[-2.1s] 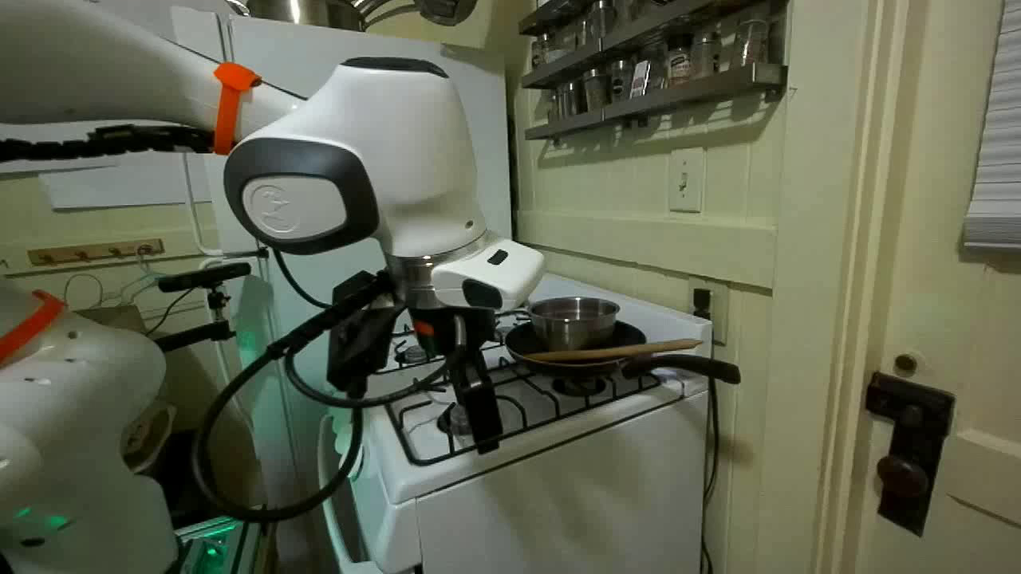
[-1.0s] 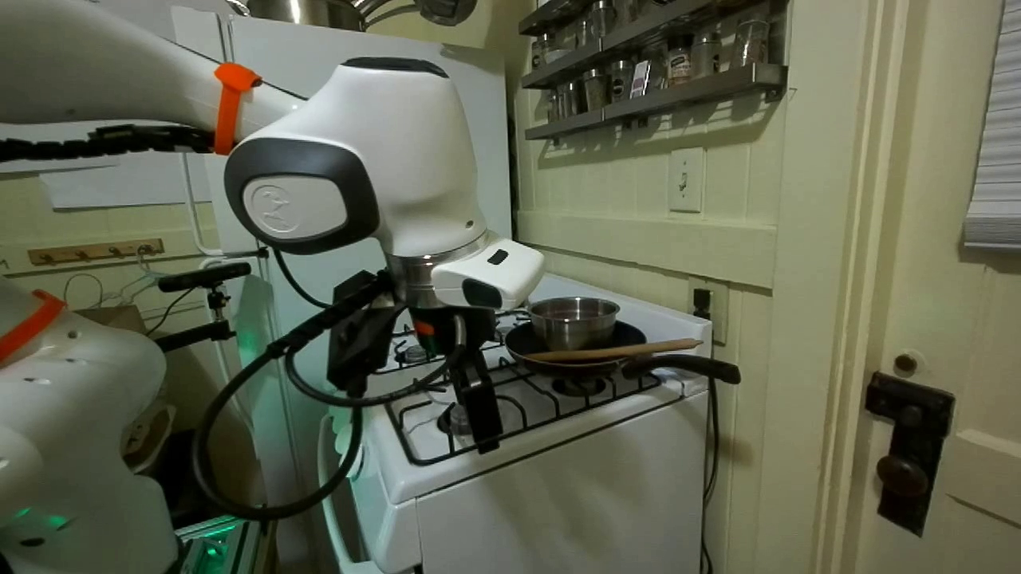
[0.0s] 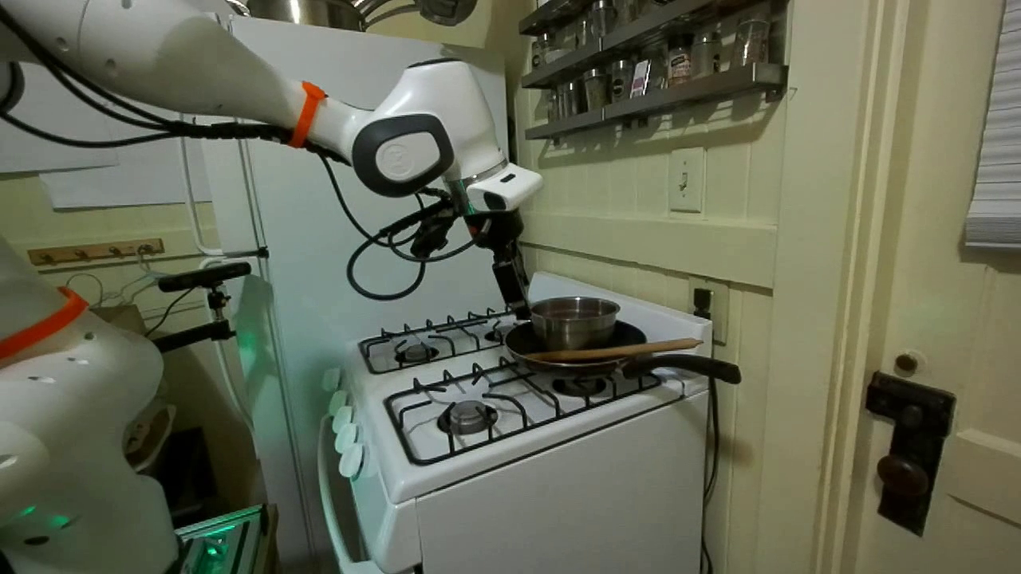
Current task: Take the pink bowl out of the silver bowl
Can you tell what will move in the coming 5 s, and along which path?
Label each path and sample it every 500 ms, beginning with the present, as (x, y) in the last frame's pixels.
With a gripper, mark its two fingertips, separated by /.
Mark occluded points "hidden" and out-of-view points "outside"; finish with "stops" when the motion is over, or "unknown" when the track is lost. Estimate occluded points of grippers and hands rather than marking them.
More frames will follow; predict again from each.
gripper: (526, 317)/(523, 288) (545, 287)/(540, 263) (563, 307)/(555, 283) (568, 323)/(552, 300) (583, 307)/(560, 292) (584, 304)/(559, 290) (585, 291)/(555, 281) (596, 314)/(573, 307) (606, 334)/(578, 326) (604, 337)/(580, 329) (594, 337)/(583, 333)

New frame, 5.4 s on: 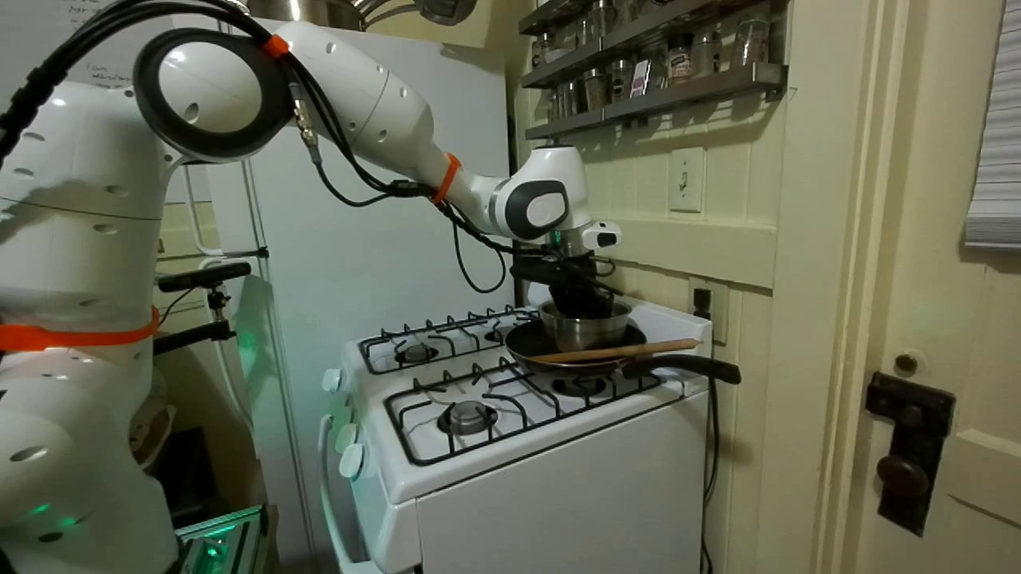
gripper: (597, 340)/(579, 335) (603, 321)/(581, 316) (617, 313)/(589, 311) (616, 328)/(591, 327) (616, 339)/(590, 339) (618, 344)/(593, 344) (616, 351)/(591, 349) (606, 352)/(592, 351) (596, 330)/(594, 330) (592, 325)/(591, 325) (587, 297)/(586, 297)

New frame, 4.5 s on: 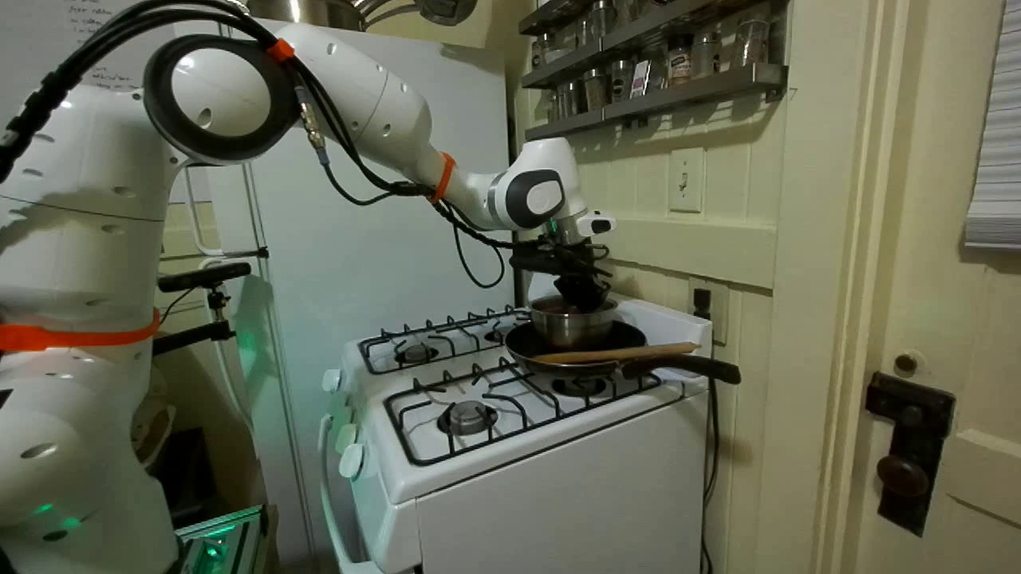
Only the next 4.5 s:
pink bowl: hidden (555, 279) (525, 281) (480, 284) (435, 287) (422, 293) (411, 307) (410, 318) (409, 323) (408, 327)
gripper: (592, 325)/(591, 325) (586, 294)/(585, 293) (544, 261)/(543, 260) (480, 277)/(479, 276) (452, 294)/(451, 293) (445, 299)/(443, 299) (437, 313)/(435, 312) (435, 325)/(434, 324) (436, 329)/(427, 326) (447, 308)/(418, 300)

